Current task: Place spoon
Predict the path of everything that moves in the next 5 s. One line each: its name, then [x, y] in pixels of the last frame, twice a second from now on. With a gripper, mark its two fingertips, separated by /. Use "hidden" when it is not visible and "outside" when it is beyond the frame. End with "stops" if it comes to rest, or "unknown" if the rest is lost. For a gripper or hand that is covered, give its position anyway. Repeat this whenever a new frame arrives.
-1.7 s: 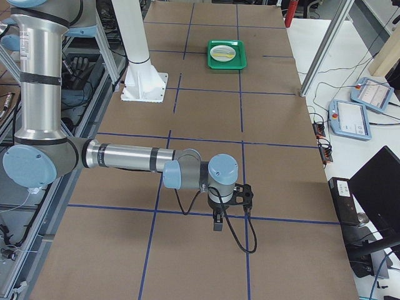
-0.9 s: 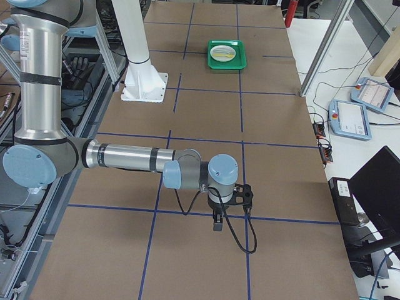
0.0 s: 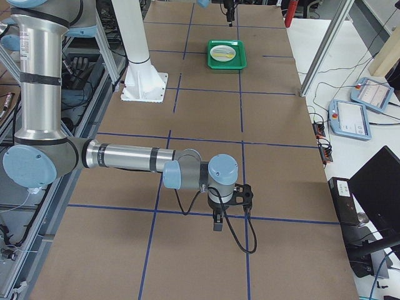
yellow plastic spoon: [224, 56] [224, 56] [224, 56] [224, 56] [224, 56] [224, 56] [224, 56] [224, 56] [226, 55] [228, 53] [230, 51]
right gripper: [231, 26]/[231, 24] [225, 43]/[225, 41] [223, 52]/[223, 49] [223, 54]/[223, 52] [223, 57]/[223, 54] [222, 58]/[222, 55] [222, 58]/[222, 56] [221, 58]/[221, 56] [223, 56]/[223, 54] [225, 54]/[225, 52] [228, 52]/[228, 50]

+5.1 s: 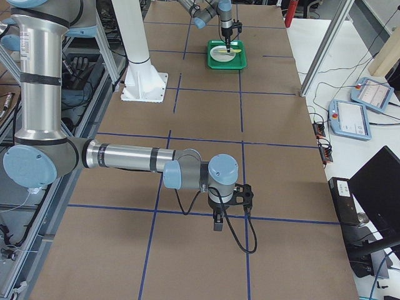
yellow plastic spoon: [231, 51] [231, 56] [230, 60] [229, 62] stops
right gripper: [228, 52]/[228, 50] [228, 57]/[228, 55] [229, 60]/[229, 58] [230, 59]/[230, 57] [230, 58]/[230, 56] [234, 37]/[234, 34] outside outside outside outside outside

